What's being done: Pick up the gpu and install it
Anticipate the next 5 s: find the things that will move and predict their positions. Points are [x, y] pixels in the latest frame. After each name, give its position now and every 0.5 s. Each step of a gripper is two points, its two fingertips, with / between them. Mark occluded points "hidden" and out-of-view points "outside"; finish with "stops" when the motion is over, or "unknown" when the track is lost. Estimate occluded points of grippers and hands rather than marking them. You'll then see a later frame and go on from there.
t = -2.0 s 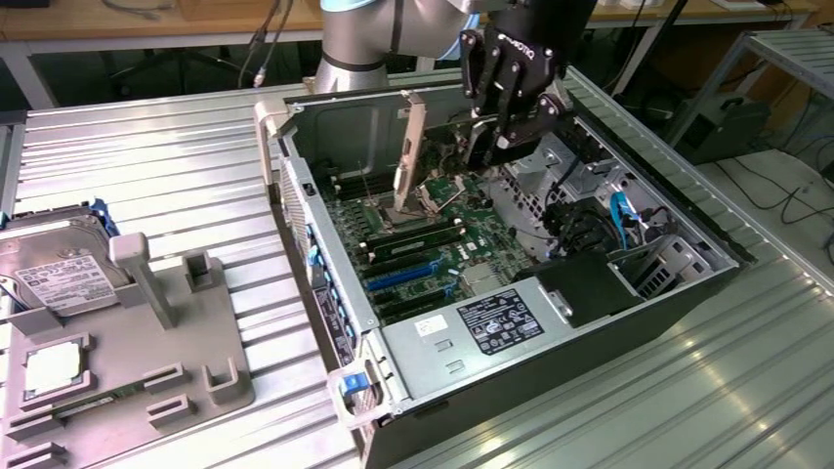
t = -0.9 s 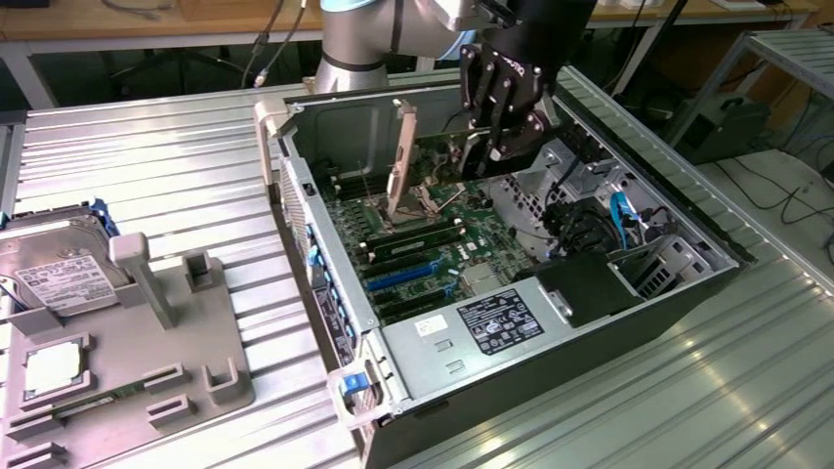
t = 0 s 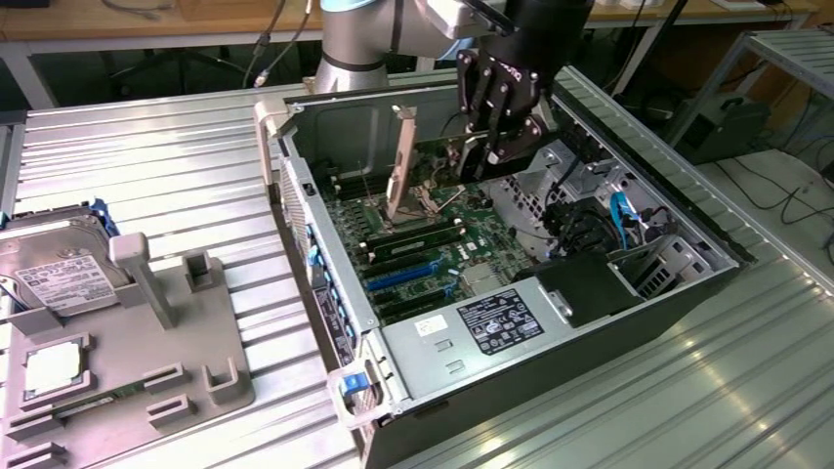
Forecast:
graphics card with metal bracket: [455, 163] [456, 164] [455, 167] [452, 171] [449, 176] [446, 182] [443, 186] [442, 187] [441, 188] [440, 190] [437, 194]
gripper: [474, 162]/[484, 174] [476, 162]/[485, 174] [474, 166]/[483, 178] [472, 169]/[481, 181] [468, 173]/[477, 184] [465, 178]/[473, 189] [462, 182]/[470, 193] [461, 183]/[469, 194] [460, 184]/[469, 195] stops

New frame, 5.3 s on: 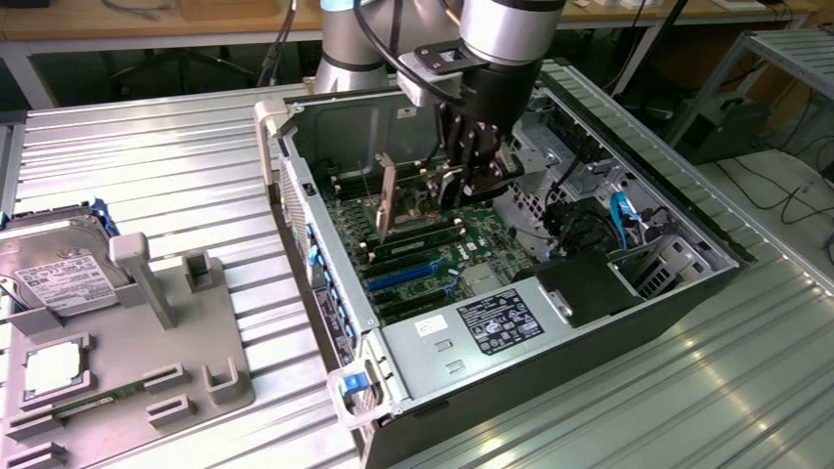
graphics card with metal bracket: [435, 197] [433, 200] [431, 201] [426, 205] [422, 208] [420, 210] [419, 212] [417, 215] [417, 218] [416, 222] [416, 227]
gripper: [454, 191]/[462, 202] [452, 195]/[460, 206] [452, 197]/[459, 208] [445, 200]/[452, 211] [441, 202]/[448, 213] [439, 203]/[446, 215] [440, 206]/[446, 217] [436, 209]/[443, 220] [437, 213]/[444, 225] [434, 217]/[441, 228] [435, 222]/[442, 233]

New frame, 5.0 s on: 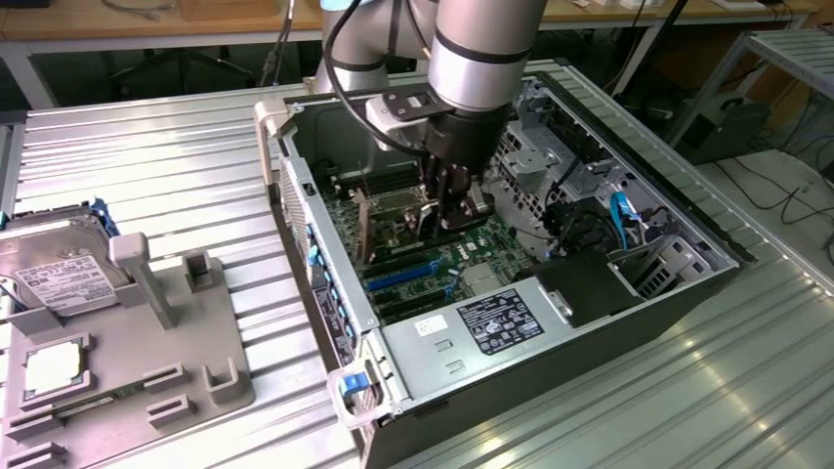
graphics card with metal bracket: [416, 227] [418, 231] [418, 235] [418, 237] [417, 240] [415, 242] [414, 245] [412, 247] [410, 251] stops
gripper: [435, 222]/[442, 233] [438, 226]/[445, 238] [438, 227]/[445, 239] [438, 229]/[445, 242] [437, 232]/[444, 244] [436, 234]/[443, 246] [435, 236]/[442, 247] [432, 239]/[439, 251] [430, 245]/[436, 257] stops

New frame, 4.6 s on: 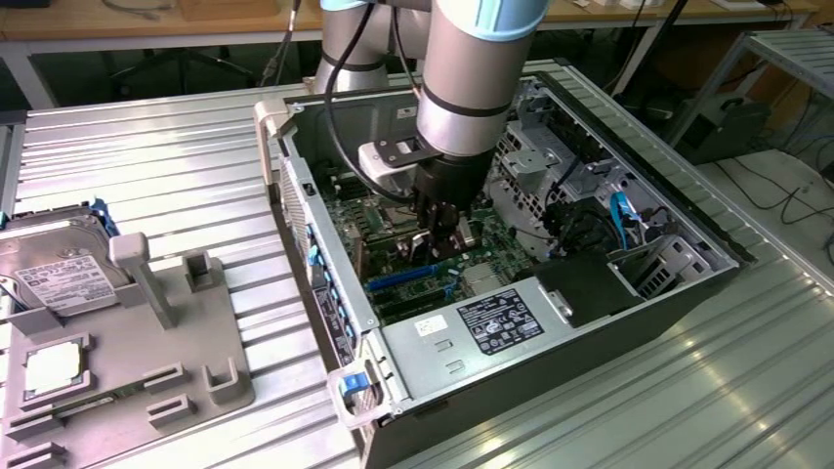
gripper: [426, 246]/[433, 258] [426, 247]/[432, 258] [424, 247]/[431, 259] [421, 248]/[427, 260] [419, 249]/[426, 261] [418, 249]/[424, 261] [414, 250]/[420, 261] [412, 251]/[418, 263] stops

